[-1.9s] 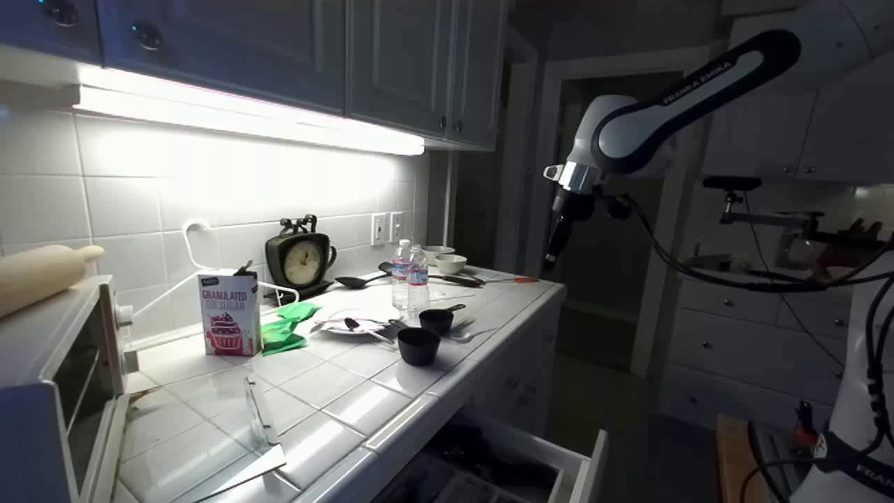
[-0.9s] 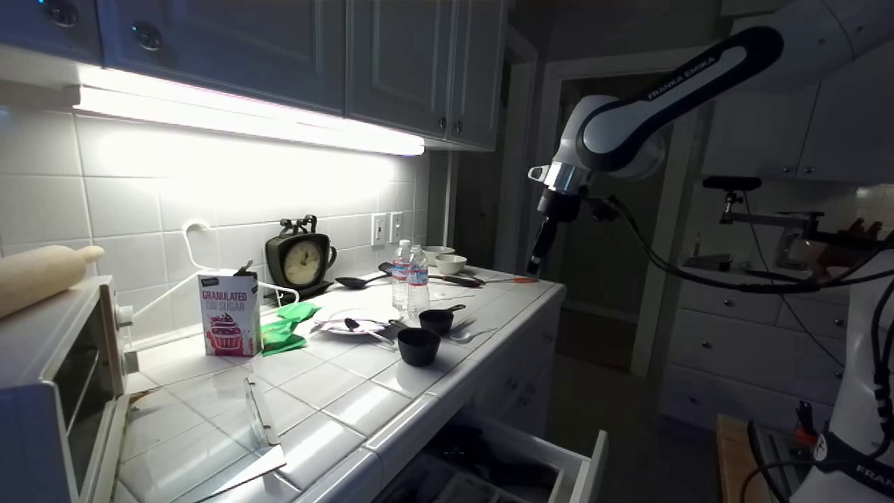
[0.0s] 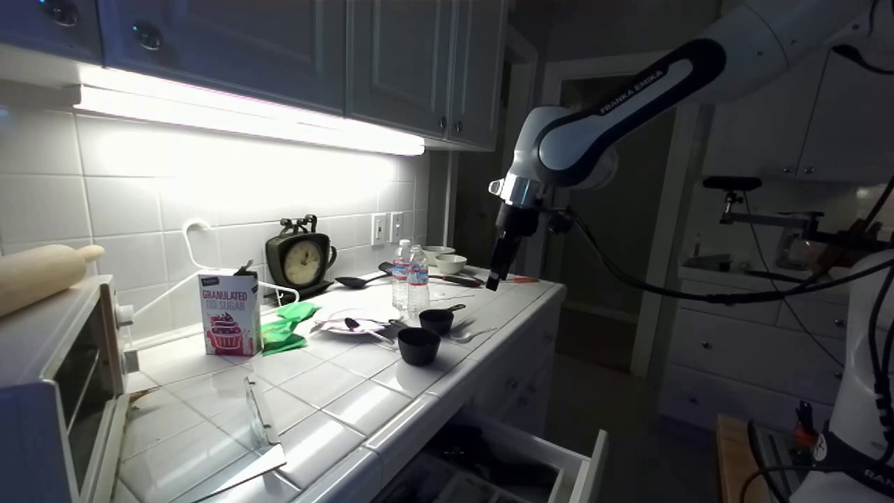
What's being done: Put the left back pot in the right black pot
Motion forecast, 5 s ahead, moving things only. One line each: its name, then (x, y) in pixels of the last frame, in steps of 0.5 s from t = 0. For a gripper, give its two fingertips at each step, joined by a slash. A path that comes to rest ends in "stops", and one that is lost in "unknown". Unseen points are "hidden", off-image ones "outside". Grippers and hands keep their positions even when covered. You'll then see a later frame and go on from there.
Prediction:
gripper: (500, 279)/(491, 288) (501, 281)/(484, 288) (493, 298)/(462, 302) (469, 312)/(435, 314) (451, 320)/(418, 321) (439, 322)/(407, 325) (431, 324)/(400, 328) (426, 325)/(395, 329) (422, 327)/(390, 331) (417, 329)/(389, 332) (414, 329)/(392, 331)

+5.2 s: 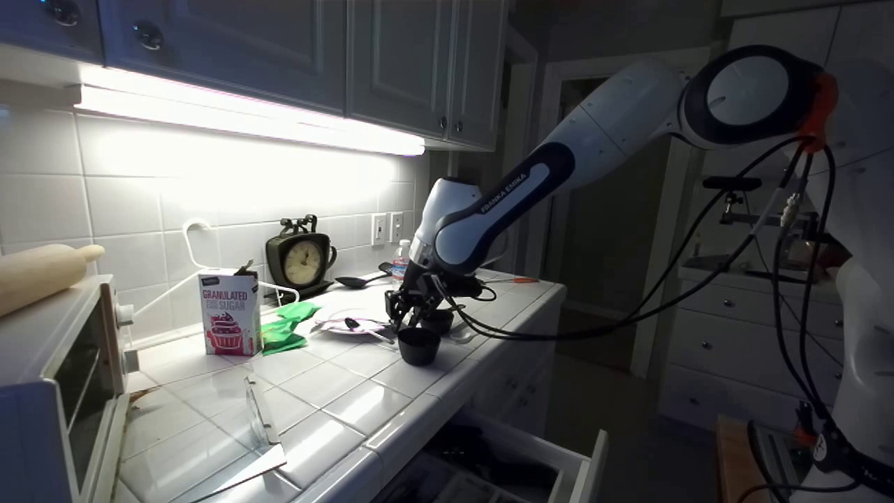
black measuring cup: (418, 345) (418, 345) (417, 344) (416, 344) (416, 339) (419, 327) (426, 311) (435, 304) (440, 304) stops
gripper: (410, 330)/(394, 331) (405, 329)/(397, 329) (406, 329)/(398, 329) (407, 328)/(399, 328) (411, 324)/(402, 323) (415, 313)/(406, 311) (425, 296)/(417, 294) (440, 291)/(431, 289) (448, 293)/(440, 290) (455, 291)/(447, 289) (459, 294)/(452, 291)

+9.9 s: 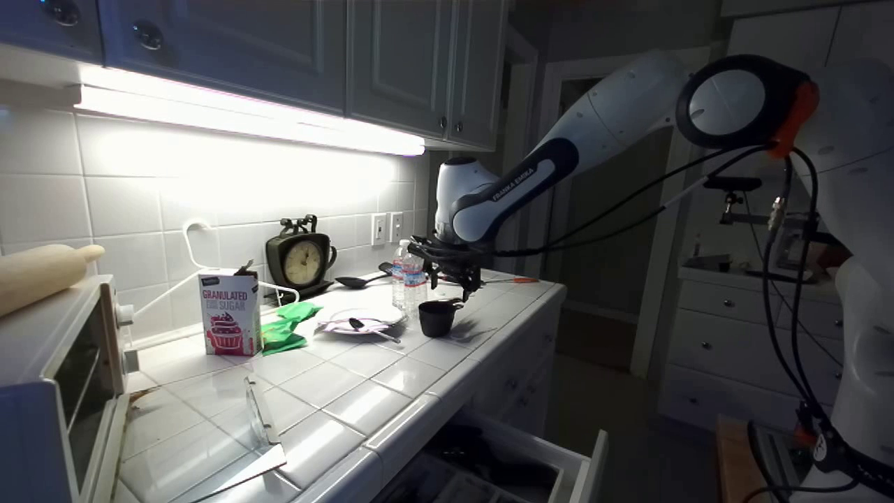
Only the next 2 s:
gripper: (464, 299)/(436, 287) (469, 286)/(436, 278) (472, 270)/(437, 267) (470, 266)/(439, 266) (465, 264)/(443, 268)

